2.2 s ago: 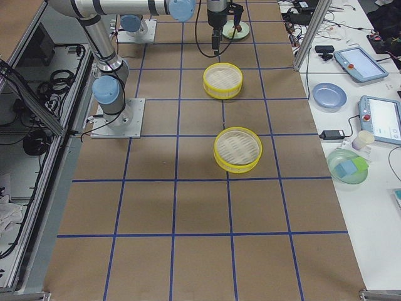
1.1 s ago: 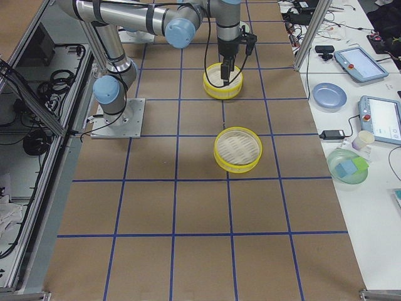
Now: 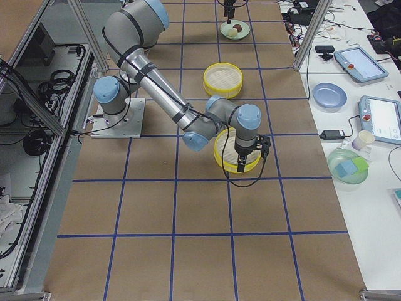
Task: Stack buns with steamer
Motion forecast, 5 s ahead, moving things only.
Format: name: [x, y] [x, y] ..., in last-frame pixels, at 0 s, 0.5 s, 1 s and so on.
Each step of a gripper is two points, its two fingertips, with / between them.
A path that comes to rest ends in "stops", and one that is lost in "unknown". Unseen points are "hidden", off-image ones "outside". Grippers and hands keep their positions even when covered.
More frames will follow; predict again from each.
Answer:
yellow steamer tray: [237, 150] [237, 150] [237, 150] [238, 149] [239, 146] [240, 142] [242, 138] [242, 134] [243, 130] [245, 118] [242, 92]
white bun: [232, 32] [232, 32] [232, 32] [233, 31] [232, 33] [230, 37] [228, 42] [225, 49] [223, 56] [221, 61] hidden
robot's left gripper: [226, 17]/[229, 23] [226, 25]/[230, 31] [228, 29]/[231, 35] [229, 33]/[230, 36] [231, 28]/[232, 29] [229, 33]/[229, 34] [221, 49]/[221, 49] [216, 64]/[216, 64] [214, 65]/[217, 69] [221, 53]/[226, 58] [230, 31]/[233, 37]
robot's right gripper: [242, 153]/[240, 170] [239, 162]/[238, 176] [237, 167]/[237, 174] [238, 169]/[238, 170] [241, 163]/[241, 165] [241, 158]/[241, 159] [240, 156]/[239, 158] [241, 152]/[241, 153] [241, 148]/[241, 150] [243, 133]/[242, 135] [236, 103]/[235, 104]

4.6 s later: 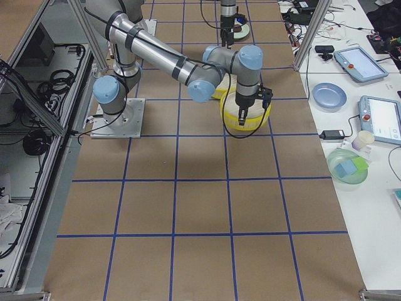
yellow steamer tray: [246, 108] [240, 89] [232, 78] [227, 72] [225, 72] [223, 72] stops
robot's left gripper: [224, 47]/[229, 52] [231, 25]/[233, 32] [231, 13]/[231, 22] [231, 13]/[231, 22] [232, 19]/[234, 27] [233, 27]/[235, 32] [234, 30]/[234, 32] [236, 25]/[236, 26] [237, 25]/[237, 25] [233, 35]/[233, 35] [223, 47]/[224, 48]
robot's right gripper: [242, 124]/[242, 125] [232, 96]/[232, 97] [221, 84]/[220, 85] [222, 80]/[221, 81] [221, 81]/[220, 82] [216, 82]/[215, 82] [214, 82]/[214, 83] [221, 74]/[216, 83] [237, 57]/[232, 68] [241, 66]/[236, 79] [235, 82]/[231, 97]

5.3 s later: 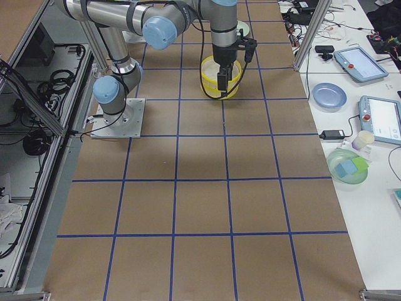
robot's left gripper: [218, 54]/[219, 54] [214, 57]/[215, 59] [215, 46]/[218, 52] [221, 18]/[222, 26] outside/[222, 3] outside stops
robot's right gripper: [230, 81]/[225, 96] [230, 77]/[226, 94] [230, 71]/[227, 87] [231, 50]/[228, 64] [224, 37]/[222, 50] [222, 38]/[221, 51] [223, 39]/[221, 52] [225, 39]/[224, 52] stops

